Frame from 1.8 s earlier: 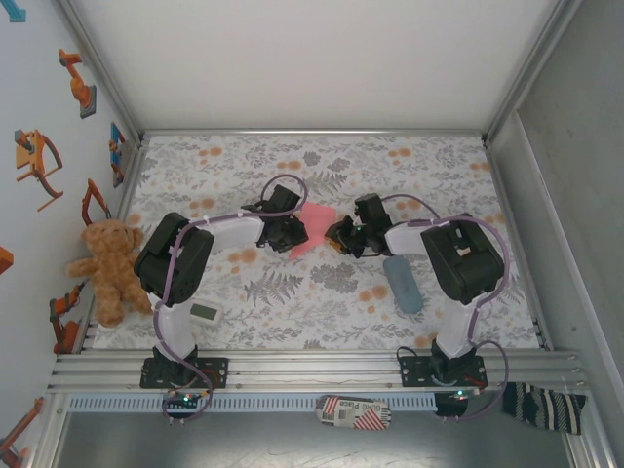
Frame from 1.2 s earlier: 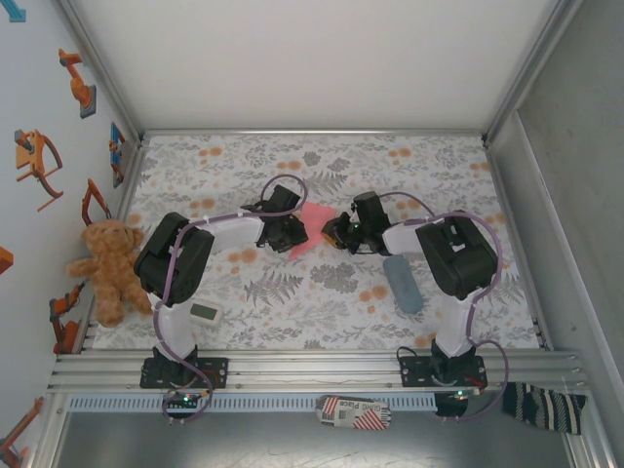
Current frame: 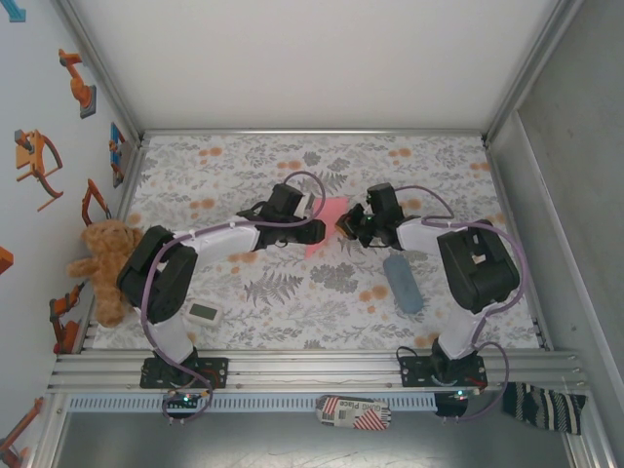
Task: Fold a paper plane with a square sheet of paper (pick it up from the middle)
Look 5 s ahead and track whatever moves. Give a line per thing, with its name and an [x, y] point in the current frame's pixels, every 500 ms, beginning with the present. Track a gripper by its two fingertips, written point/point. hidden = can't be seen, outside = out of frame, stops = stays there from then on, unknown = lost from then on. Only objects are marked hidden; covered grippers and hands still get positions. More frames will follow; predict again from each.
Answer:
pink sheet of paper: [325, 221] [331, 218] [333, 219] [333, 220] [333, 222] stops
robot's left gripper: [307, 229]/[323, 232] [316, 231]/[332, 240] [319, 233]/[330, 243] [321, 235]/[329, 243] [322, 238]/[327, 242] [325, 241]/[327, 244] [327, 239]/[329, 240] stops
robot's right gripper: [336, 226]/[336, 226] [339, 224]/[339, 224] [339, 225]/[339, 225] [339, 225]/[339, 225] [337, 222]/[340, 227] [349, 213]/[355, 224] [352, 214]/[363, 224] [351, 222]/[362, 230] [353, 224]/[357, 228] [348, 221]/[350, 223] [348, 224]/[350, 225]

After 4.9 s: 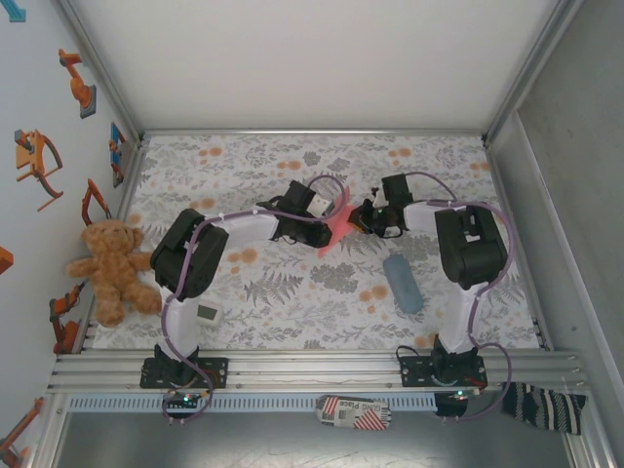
pink sheet of paper: [337, 222] [341, 224] [343, 224] [343, 224] [344, 223] [349, 228] [351, 233] [330, 235] [321, 237] stops
robot's left gripper: [327, 238]/[330, 240] [325, 240]/[337, 248] [331, 234]/[341, 246] [331, 236]/[337, 245] [334, 240]/[336, 243] [336, 244]/[336, 245] [339, 248]/[340, 249] [321, 251]/[322, 251] [312, 259]/[313, 259] [315, 261]/[317, 261] [309, 258]/[311, 259]
robot's right gripper: [347, 221]/[349, 223] [349, 225]/[351, 226] [349, 225]/[351, 226] [349, 225]/[351, 226] [348, 224]/[351, 227] [362, 221]/[369, 227] [369, 231]/[378, 238] [364, 226]/[373, 232] [339, 234]/[350, 240] [329, 234]/[342, 239] [336, 219]/[347, 228]

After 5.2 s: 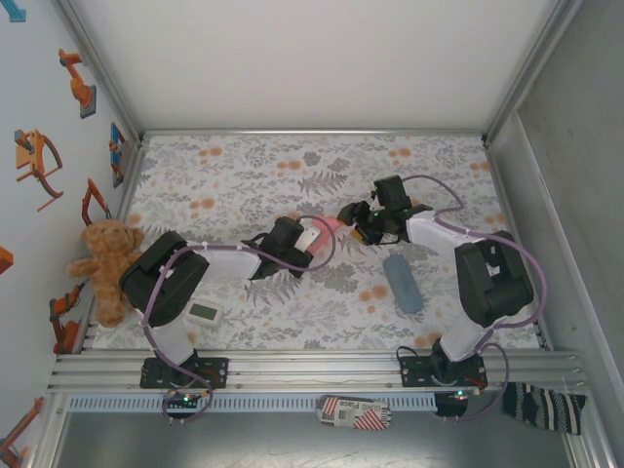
pink sheet of paper: [317, 239] [319, 238] [321, 238] [324, 237] [325, 237] [325, 237] [325, 237] [329, 236] [333, 236] stops
robot's left gripper: [308, 255]/[309, 256] [311, 252]/[312, 254] [311, 250]/[313, 253] [310, 249]/[313, 253] [309, 246]/[316, 255] [309, 244]/[318, 255] [314, 248]/[320, 255] [318, 255]/[319, 257] [324, 260]/[325, 261] [325, 258]/[325, 259] [326, 252]/[326, 252]
robot's right gripper: [338, 220]/[350, 233] [326, 224]/[337, 237] [329, 233]/[334, 240] [326, 233]/[334, 243] [327, 234]/[334, 244] [328, 236]/[333, 241] [328, 236]/[332, 241] [332, 228]/[344, 243] [358, 205]/[373, 221] [365, 207]/[381, 221] [359, 216]/[373, 225]

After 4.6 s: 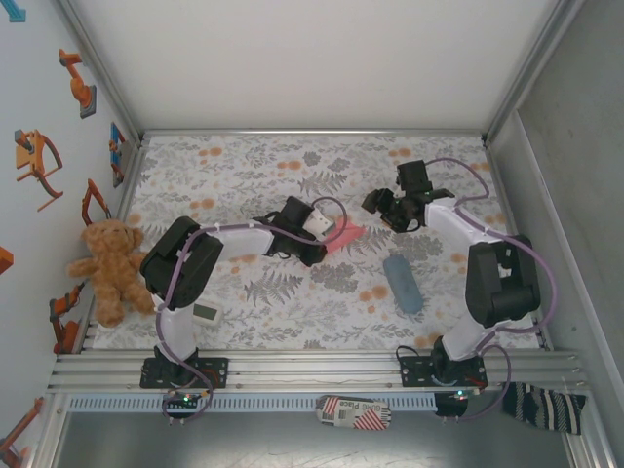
robot's right gripper: [366, 207]/[382, 220] [355, 219]/[369, 228] [336, 228]/[352, 234] [333, 231]/[348, 236] [334, 232]/[349, 236] [333, 232]/[349, 237] [332, 232]/[350, 237] [331, 232]/[350, 237] [331, 232]/[350, 238] [333, 233]/[349, 238] [336, 235]/[350, 238]

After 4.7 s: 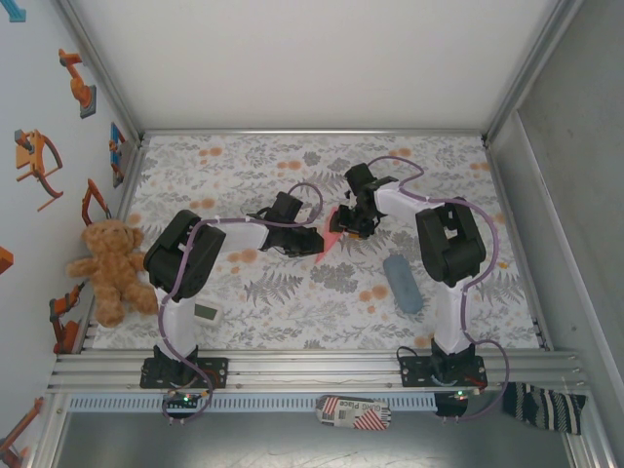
robot's right gripper: [335, 234]/[349, 238] [337, 235]/[349, 239] [336, 234]/[349, 237] [336, 232]/[347, 235] [326, 232]/[327, 232] stops

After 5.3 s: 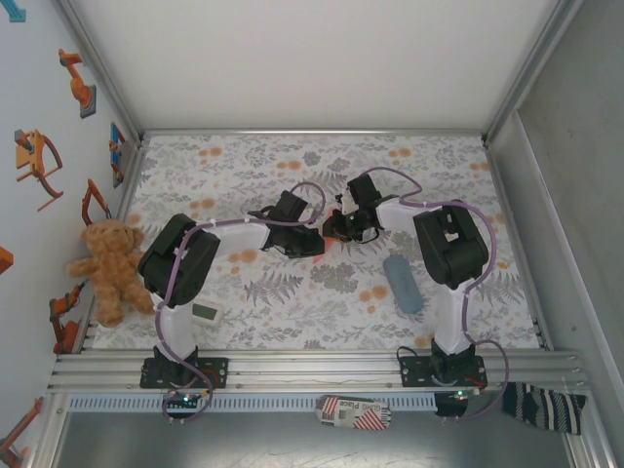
robot's right gripper: [322, 235]/[325, 236] [322, 234]/[325, 236] [323, 235]/[326, 236] [323, 235]/[326, 237] [323, 236]/[326, 237] [323, 236]/[326, 237] [325, 236]/[326, 237] [325, 237]/[326, 237] [325, 236]/[326, 237] [324, 236]/[326, 237] [329, 216]/[331, 216]

